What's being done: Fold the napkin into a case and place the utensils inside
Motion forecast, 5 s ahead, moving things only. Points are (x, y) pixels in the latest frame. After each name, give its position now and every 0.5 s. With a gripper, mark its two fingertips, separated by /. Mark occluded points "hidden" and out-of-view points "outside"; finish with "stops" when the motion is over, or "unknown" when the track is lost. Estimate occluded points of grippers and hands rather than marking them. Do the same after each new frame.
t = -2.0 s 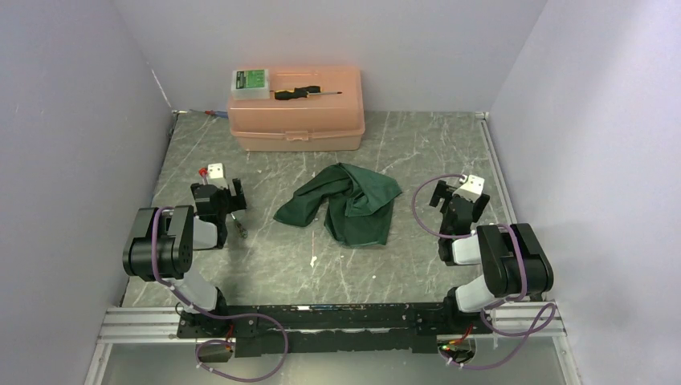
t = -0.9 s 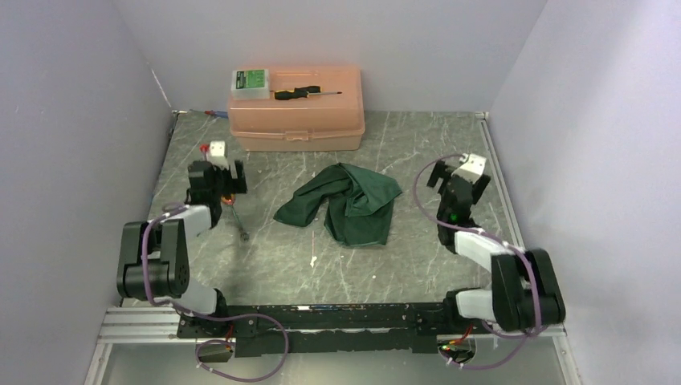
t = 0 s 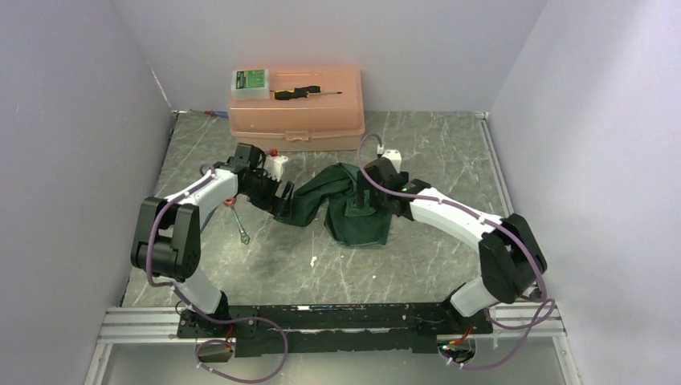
dark green cloth napkin: (347, 203) (347, 203) (347, 204) (351, 204) (356, 205) (360, 209) stops
robot's left gripper: (272, 206)/(291, 216) (280, 209)/(291, 215) (285, 214)/(285, 214) (282, 188)/(290, 194) (294, 212)/(308, 223) (304, 208)/(304, 208) (283, 195)/(283, 195) (288, 195)/(301, 202) (297, 203)/(308, 212) (305, 204)/(305, 204) (278, 197)/(278, 197)
robot's right gripper: (362, 199)/(392, 200) (348, 198)/(370, 196) (352, 192)/(356, 192) (362, 173)/(363, 173) (376, 198)/(377, 198) (377, 204)/(384, 203) (377, 211)/(396, 211) (381, 221)/(396, 221) (390, 235)/(395, 235) (390, 228)/(399, 229) (386, 231)/(404, 231)

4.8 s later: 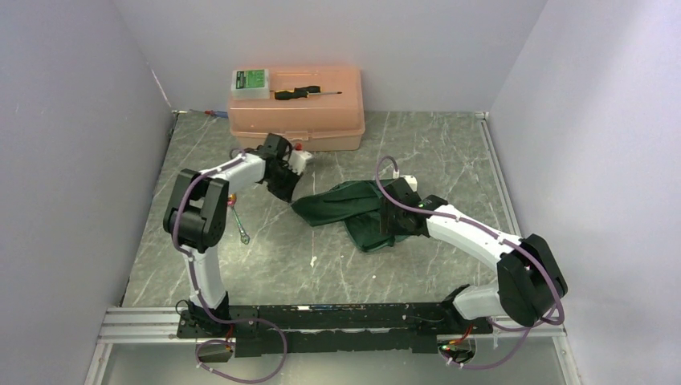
dark green cloth napkin: (363, 212) (363, 212) (363, 212) (363, 212) (363, 211) (363, 211) (364, 211) (370, 205) (360, 188) (344, 206) (326, 239)
robot's left gripper: (290, 200)/(290, 200) (286, 194)/(301, 205) (302, 203)/(307, 208) (292, 197)/(292, 197) (281, 190)/(281, 190) (296, 194)/(311, 208) (309, 203)/(316, 210) (314, 198)/(314, 198) (309, 144)/(309, 144) (272, 131)/(272, 131) (282, 177)/(282, 177)
robot's right gripper: (385, 229)/(403, 230) (390, 233)/(401, 233) (393, 233)/(406, 234) (392, 233)/(404, 234) (393, 234)/(406, 235) (399, 227)/(413, 230) (395, 227)/(404, 229) (402, 217)/(402, 217) (406, 191)/(406, 191) (402, 205)/(402, 205) (402, 205)/(402, 205)

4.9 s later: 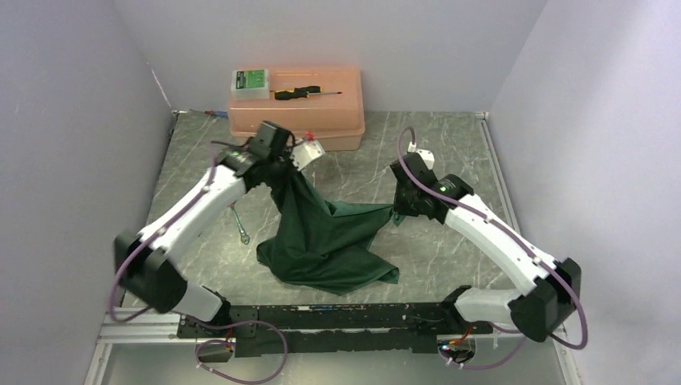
dark green cloth napkin: (326, 241) (329, 225) (332, 212) (332, 212) (332, 210) (335, 204) stops
robot's left gripper: (280, 175)/(280, 175) (272, 136)/(281, 150) (269, 182)/(279, 207) (271, 248)/(273, 266) (272, 248)/(272, 248) (279, 209)/(279, 209) (281, 252)/(280, 268) (280, 253)/(280, 253) (287, 238)/(287, 248) (281, 252)/(281, 260) (283, 222)/(283, 222)
robot's right gripper: (400, 207)/(400, 207) (397, 163)/(404, 165) (376, 217)/(406, 219) (380, 260)/(408, 262) (388, 264)/(390, 264) (402, 228)/(403, 228) stops

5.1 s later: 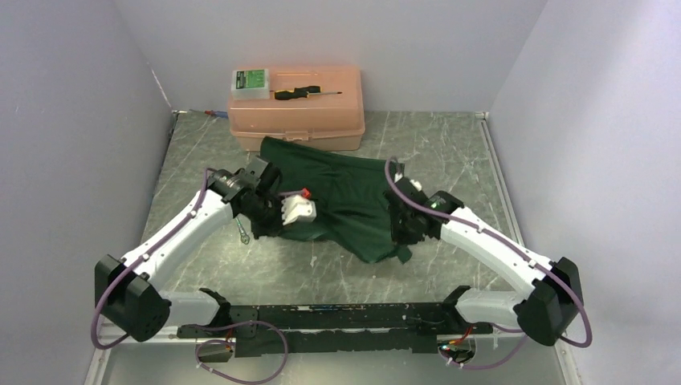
dark green cloth napkin: (332, 198) (330, 223) (329, 207) (325, 200) stops
robot's left gripper: (276, 235)/(276, 235) (261, 262)/(261, 262) (258, 215)/(258, 215) (255, 200)/(255, 200) (247, 183)/(255, 190) (246, 172)/(262, 185) (273, 201)/(280, 212) (271, 197)/(277, 206) (263, 179)/(269, 188) (264, 170)/(274, 183) (275, 176)/(282, 187)
robot's right gripper: (397, 242)/(397, 242) (394, 255)/(394, 255) (388, 210)/(388, 210) (376, 176)/(376, 176) (371, 166)/(379, 165) (381, 159)/(400, 160) (390, 169)/(390, 169) (376, 182)/(376, 182) (375, 168)/(375, 168) (374, 170)/(376, 171) (374, 192)/(382, 195)

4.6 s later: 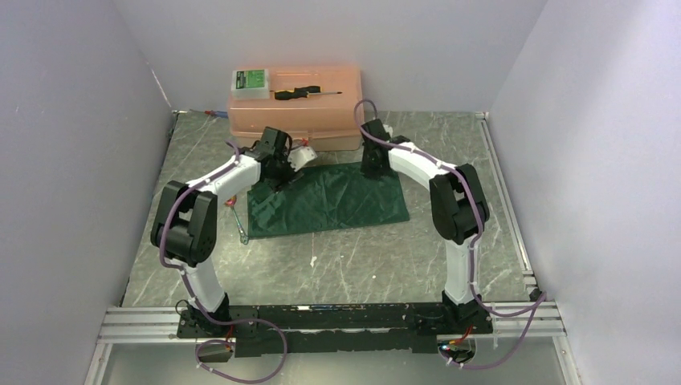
robot's left gripper: (273, 173)/(282, 186) (270, 173)/(278, 183) (269, 167)/(277, 178) (281, 167)/(289, 177) (271, 159)/(279, 170) (266, 158)/(277, 170) (258, 173)/(271, 186) (259, 190)/(270, 203) (260, 195)/(271, 208) (268, 194)/(278, 207) (269, 191)/(280, 206)
robot's right gripper: (367, 177)/(367, 177) (385, 186)/(396, 190) (386, 198)/(388, 199) (389, 208)/(391, 208) (391, 208)/(391, 208) (398, 201)/(406, 204) (397, 170)/(406, 174) (401, 171)/(401, 171) (403, 175)/(420, 183) (401, 212)/(419, 223) (405, 215)/(409, 218)

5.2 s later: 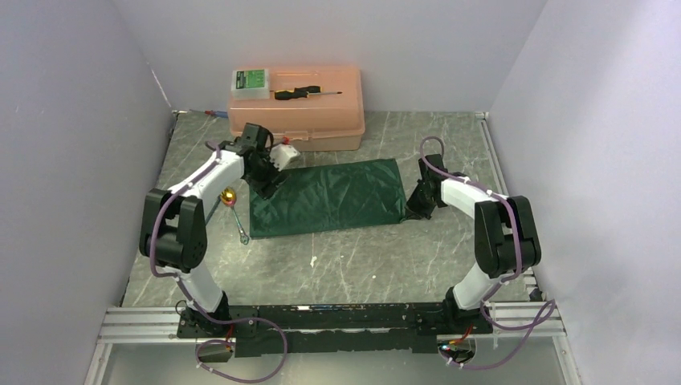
dark green cloth napkin: (327, 198) (335, 198) (333, 199) (318, 201) (308, 200) (304, 200) stops
robot's left gripper: (258, 182)/(271, 197) (245, 201)/(256, 215) (250, 200)/(259, 211) (251, 201)/(260, 211) (251, 203)/(260, 212) (248, 202)/(257, 207) (249, 199)/(259, 202) (250, 199)/(258, 200) (249, 198)/(258, 200) (246, 197)/(255, 199) (251, 187)/(262, 191)
robot's right gripper: (407, 216)/(407, 216) (416, 213)/(416, 214) (402, 210)/(402, 210) (340, 187)/(340, 187) (293, 204)/(294, 204) (283, 208)/(283, 208) (279, 209)/(279, 209) (271, 216)/(271, 216) (267, 221)/(269, 220) (260, 227)/(275, 223) (318, 185)/(320, 185)

